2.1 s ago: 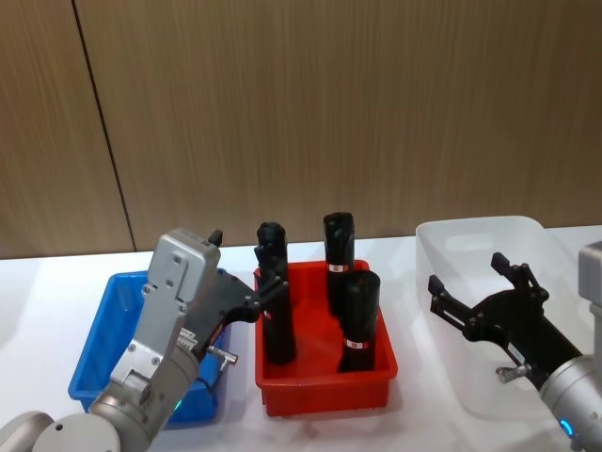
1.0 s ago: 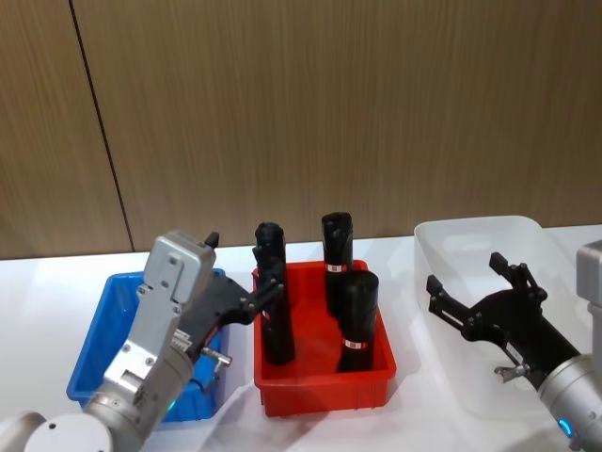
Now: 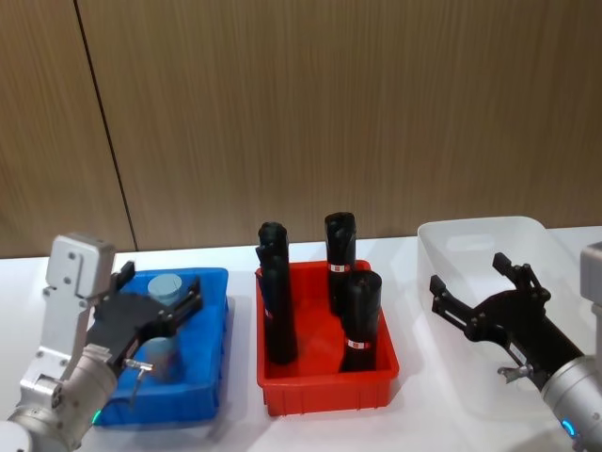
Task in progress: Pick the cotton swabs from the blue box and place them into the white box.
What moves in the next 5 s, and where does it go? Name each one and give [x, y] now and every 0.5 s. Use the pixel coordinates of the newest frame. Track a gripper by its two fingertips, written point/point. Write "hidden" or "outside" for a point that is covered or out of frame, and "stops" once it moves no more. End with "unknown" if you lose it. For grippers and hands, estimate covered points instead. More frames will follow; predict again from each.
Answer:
robot's left gripper: [131, 272]/[192, 288] [108, 305]/[169, 313] [102, 324]/[160, 330] [108, 332]/[163, 338] [123, 334]/[174, 341] [128, 335]/[178, 343] [132, 333]/[181, 342] [143, 331]/[190, 341] [139, 334]/[186, 345] [135, 341]/[170, 349] [132, 337]/[164, 344]

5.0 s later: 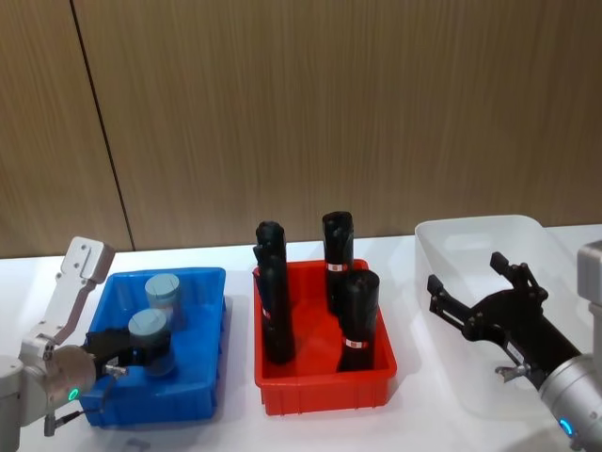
cotton swab jar with blue lid: [153, 343] [157, 314] [183, 284] [210, 267] [243, 269] [275, 281] [298, 293] [303, 295] stops
robot's left gripper: [132, 337]/[164, 344] [137, 305]/[169, 315] [159, 276]/[190, 291] [188, 255]/[215, 276] [221, 252]/[242, 276] [260, 262]/[273, 291] [283, 270]/[290, 303] [288, 272]/[295, 306] stops
robot's right gripper: [432, 278]/[493, 256] [432, 278]/[493, 256] [432, 278]/[493, 256] [432, 278]/[493, 256] [432, 278]/[493, 256] [432, 278]/[493, 256] [432, 278]/[493, 256] [422, 281]/[481, 254] [394, 294]/[446, 255] [377, 307]/[419, 259] [380, 321]/[412, 269]

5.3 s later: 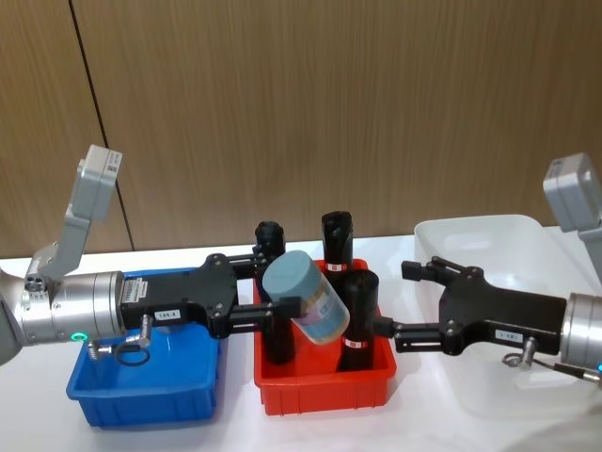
cotton swab jar with blue lid: [306, 297] [307, 297] [308, 297] [308, 297] [307, 297] [305, 298] [304, 301] [320, 292] [360, 270] [412, 252] [468, 247]
robot's right gripper: [376, 321]/[404, 268] [350, 326]/[374, 270] [328, 328]/[350, 269] [307, 332]/[329, 272] [290, 336]/[312, 275] [284, 328]/[302, 278] [283, 324]/[297, 285] [291, 316]/[307, 277] [333, 288]/[353, 254] [387, 263]/[412, 236] [443, 252]/[472, 233]

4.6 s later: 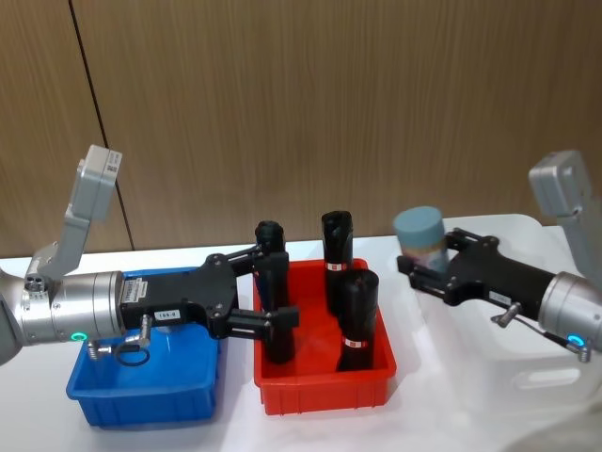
cotton swab jar with blue lid: [423, 249] [479, 247] [516, 337] [550, 354] [550, 354] [550, 354] hidden hidden hidden hidden hidden
robot's left gripper: [287, 264]/[297, 317] [287, 264]/[297, 317] [287, 264]/[297, 317] [287, 264]/[297, 317] [290, 265]/[308, 316] [290, 264]/[318, 312] [284, 261]/[320, 306] [274, 257]/[317, 298] [259, 251]/[309, 289] [241, 246]/[296, 279] [221, 241]/[281, 270]
robot's right gripper: [400, 258]/[426, 233] [453, 253]/[482, 234] [499, 268]/[537, 251] [508, 279]/[559, 260] [481, 283]/[532, 262] [449, 283]/[504, 261] [433, 278]/[493, 256] stops

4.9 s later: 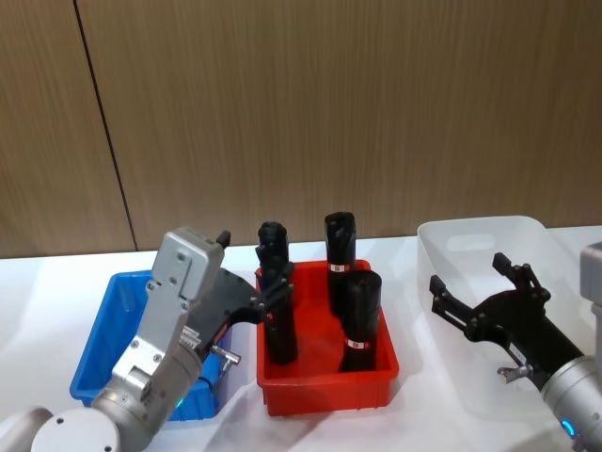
black roll of bags: [358, 322] [358, 322] [358, 322] [358, 322] [358, 322] [358, 322] [358, 322] [358, 322] [358, 322] [361, 312] [368, 286]
robot's right gripper: [432, 278]/[493, 256] [432, 278]/[493, 256] [424, 281]/[483, 257] [395, 294]/[448, 263] [364, 301]/[412, 268] [354, 303]/[399, 272] [351, 311]/[394, 281] [344, 312]/[386, 283] [335, 307]/[376, 279] [337, 298]/[363, 279] [336, 290]/[358, 275]

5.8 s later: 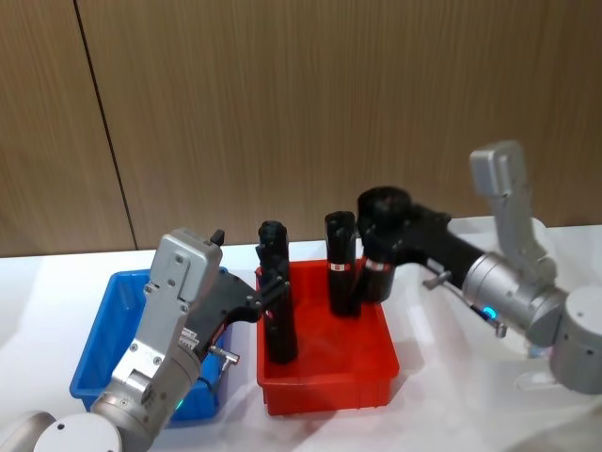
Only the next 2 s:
black roll of bags: [380, 245] [430, 211] [471, 213] [482, 283] [495, 312]
robot's right gripper: [362, 216]/[386, 202] [411, 182]/[438, 170] [457, 184]/[485, 173] [464, 205]/[499, 192] [456, 215]/[508, 195]

